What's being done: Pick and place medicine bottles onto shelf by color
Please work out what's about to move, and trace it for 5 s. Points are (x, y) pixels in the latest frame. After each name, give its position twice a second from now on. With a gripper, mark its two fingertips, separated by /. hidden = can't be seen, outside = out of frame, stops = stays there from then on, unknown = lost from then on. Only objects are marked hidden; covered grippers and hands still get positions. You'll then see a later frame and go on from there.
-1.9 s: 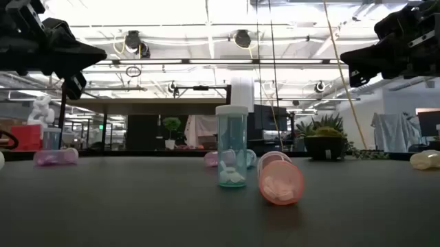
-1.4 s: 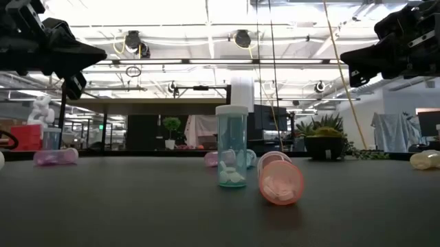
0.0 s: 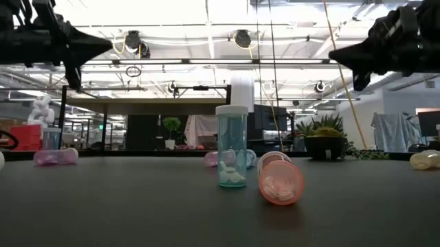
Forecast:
left gripper: (112, 47)/(111, 43) (110, 37)/(109, 33) (124, 32)/(125, 25) (138, 28)/(141, 17) (150, 25)/(153, 12) (153, 34)/(157, 24) (154, 38)/(159, 29) stops
right gripper: (329, 54)/(329, 57) (322, 75)/(323, 77) (344, 72)/(346, 74) (366, 69)/(368, 71) (401, 70)/(404, 73) outside outside outside outside outside (437, 110)/(439, 108)

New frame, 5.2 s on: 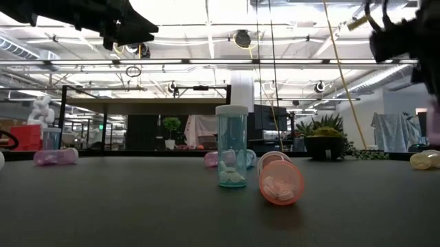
pink pill bottle: (435, 121) (363, 88) (291, 55) (256, 56) (233, 64) (217, 75) (214, 86) (217, 91) stops
left gripper: (154, 38)/(159, 29) (149, 37)/(153, 28) (145, 37)/(148, 28) (141, 42)/(144, 33) (140, 45)/(143, 36) (139, 47)/(143, 38) (136, 51)/(141, 43) stops
right gripper: (437, 110)/(439, 108) (365, 80)/(365, 76) (294, 49)/(291, 44) (259, 50)/(259, 49) (235, 57)/(240, 59) (218, 68)/(222, 71) (214, 81)/(219, 83) (218, 85)/(222, 88) stops

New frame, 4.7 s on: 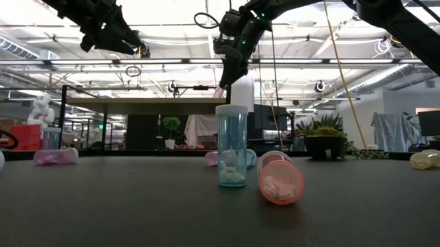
left gripper: (134, 53)/(140, 45) (134, 53)/(140, 45) (135, 52)/(141, 44) (135, 52)/(142, 44) (146, 59)/(153, 51) (154, 64)/(162, 57) (155, 64)/(163, 57) (155, 63)/(163, 55) (155, 62)/(163, 54) (154, 57)/(161, 49) (151, 39)/(155, 28)
right gripper: (220, 86)/(224, 89) (221, 87)/(224, 89) (221, 85)/(225, 88) (221, 84)/(226, 86) (221, 83)/(227, 86) (222, 82)/(228, 86) (222, 84)/(228, 87) (222, 85)/(228, 89) (224, 81)/(229, 85) (228, 60)/(233, 65) (245, 16)/(250, 19)

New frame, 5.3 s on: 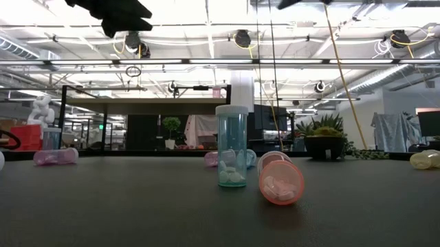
left gripper: (152, 28)/(152, 15) (169, 21)/(168, 12) (188, 15)/(189, 12) (198, 29)/(202, 24) (188, 60)/(194, 50) (163, 45)/(167, 36) (145, 43)/(147, 33) (136, 47)/(138, 35) stops
right gripper: (278, 8)/(284, 3) (359, 11)/(367, 4) (428, 13)/(439, 5) outside (362, 60)/(385, 86) (254, 51)/(273, 72) (212, 65)/(231, 82) (210, 97)/(230, 107) (225, 127)/(245, 132) (225, 147)/(241, 152) (226, 153)/(241, 157)

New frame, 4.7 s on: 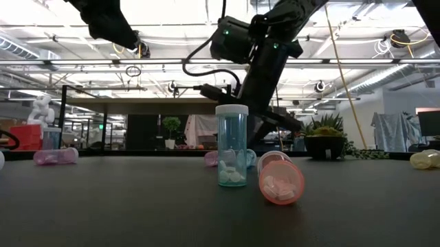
pink pill bottle: (220, 158) (225, 158) (231, 158) (236, 158) (233, 103) (242, 41) (250, 3) hidden hidden hidden hidden
left gripper: (135, 49)/(137, 38) (135, 49)/(137, 38) (135, 49)/(138, 39) (135, 49)/(139, 40) (140, 43)/(144, 32) outside outside outside outside outside outside
right gripper: (225, 152)/(240, 156) (226, 154)/(241, 157) (227, 156)/(242, 158) (228, 157)/(243, 159) (222, 98)/(238, 100) (233, 37)/(249, 39) (243, 0)/(257, 1) outside outside outside outside

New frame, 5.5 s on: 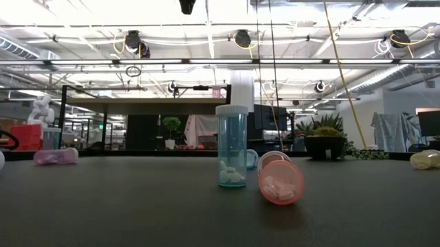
pink pill bottle: hidden hidden hidden hidden hidden hidden hidden hidden (223, 11) (206, 40) (188, 70)
left gripper: outside outside outside outside outside outside outside outside (223, 11)/(226, 5) (206, 41)/(209, 36) (189, 71)/(192, 68)

